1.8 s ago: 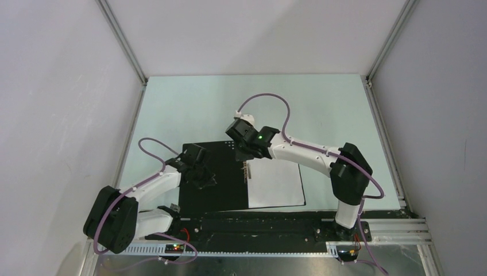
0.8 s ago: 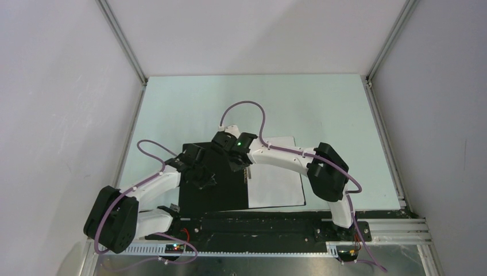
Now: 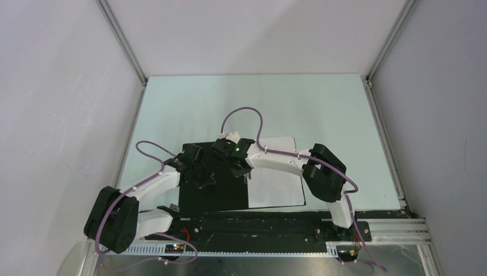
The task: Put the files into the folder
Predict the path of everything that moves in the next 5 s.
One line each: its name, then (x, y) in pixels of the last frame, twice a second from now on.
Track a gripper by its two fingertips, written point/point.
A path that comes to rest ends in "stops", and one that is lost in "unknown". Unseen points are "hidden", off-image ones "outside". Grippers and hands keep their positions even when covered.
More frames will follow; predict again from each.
right gripper: (242, 176)/(247, 174) (243, 180)/(248, 178) (243, 181)/(248, 179) (243, 182)/(248, 180) (243, 182)/(248, 180) (243, 183)/(248, 180) (243, 184)/(248, 181) (242, 185)/(247, 182) stops

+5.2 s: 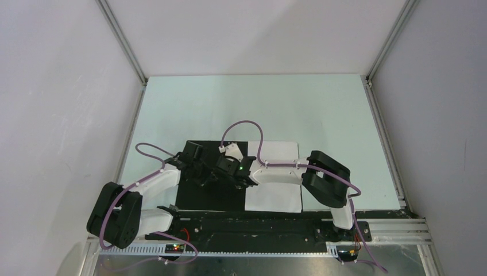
left gripper: (202, 186)/(217, 179) (202, 186)/(217, 179) (202, 186)/(217, 179) (202, 185)/(218, 178) (212, 186)/(227, 178) (225, 185)/(240, 177) (230, 182)/(246, 175) (233, 182)/(249, 175) (233, 185)/(250, 178) (234, 194)/(252, 188) (225, 191)/(243, 187)
right gripper: (240, 188)/(245, 186) (240, 189)/(244, 187) (239, 188)/(244, 186) (239, 188)/(244, 185) (240, 185)/(245, 183) (245, 181)/(250, 180) (251, 178)/(255, 177) (253, 178)/(257, 176) (253, 177)/(257, 176) (253, 177)/(257, 175) (249, 175)/(254, 173)

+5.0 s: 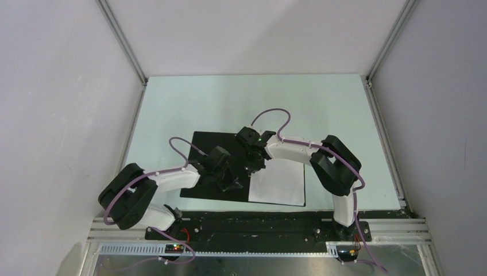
beige folder with black interior: (246, 168) (245, 167) (245, 167) (245, 167) (245, 167) (245, 167) (246, 167) (247, 167) (251, 165) (259, 163) (263, 161)
white paper sheets: (278, 169) (276, 168) (276, 168) (276, 168) (276, 168) (276, 168) (277, 168) (278, 168) (283, 165) (292, 160) (297, 155)
left gripper: (224, 191)/(242, 187) (224, 190)/(241, 186) (224, 190)/(241, 186) (224, 190)/(241, 186) (224, 190)/(241, 186) (224, 190)/(241, 186) (221, 186)/(238, 181) (215, 180)/(232, 172) (194, 158)/(221, 145) (189, 156)/(220, 145) (185, 162)/(217, 149)
right gripper: (249, 175)/(253, 173) (248, 173)/(253, 172) (247, 173)/(252, 172) (247, 173)/(252, 172) (248, 172)/(252, 171) (248, 170)/(253, 169) (249, 168)/(253, 167) (250, 168)/(254, 167) (255, 165)/(260, 165) (264, 161)/(269, 160) (269, 156)/(274, 155)

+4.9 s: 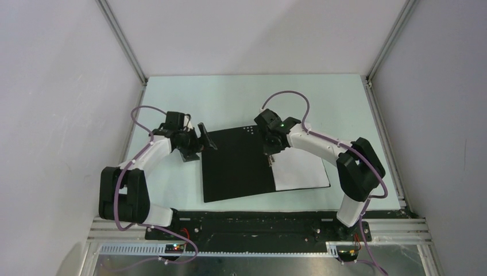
white paper sheets: (297, 156) (297, 152) (298, 152) (296, 156) (296, 156) (296, 156) (296, 156) (295, 157) (293, 157) (292, 158) (283, 162)
left gripper: (185, 161)/(217, 149) (187, 167)/(219, 153) (185, 168)/(217, 154) (187, 169)/(218, 156) (187, 170)/(218, 156) (187, 170)/(218, 156) (187, 170)/(218, 156) (190, 167)/(220, 153) (194, 160)/(222, 148) (199, 153)/(224, 143) (211, 144)/(237, 135)
right gripper: (269, 156)/(274, 156) (269, 154)/(275, 153) (271, 152)/(276, 151) (272, 150)/(278, 149) (267, 164)/(272, 162) (267, 163)/(272, 162) (266, 163)/(272, 162) (266, 161)/(271, 160) (266, 158)/(271, 157) (266, 155)/(271, 154) (256, 160)/(261, 159)

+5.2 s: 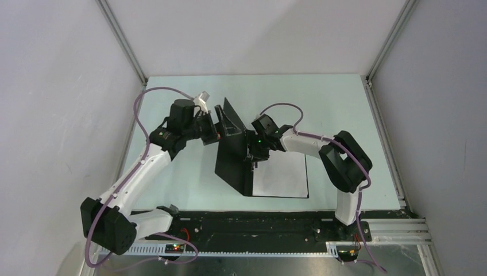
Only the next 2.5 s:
beige folder with black interior: (261, 156) (270, 157) (277, 159) (279, 163) stops
left gripper: (215, 141)/(242, 133) (244, 139)/(270, 134) (269, 138)/(297, 137) (254, 138)/(279, 135) (226, 143)/(246, 137) (216, 146)/(232, 140)
right gripper: (252, 162)/(257, 161) (280, 150)/(289, 156) (307, 142)/(320, 152) (302, 147)/(316, 155) (286, 149)/(301, 157) (279, 147)/(294, 155)

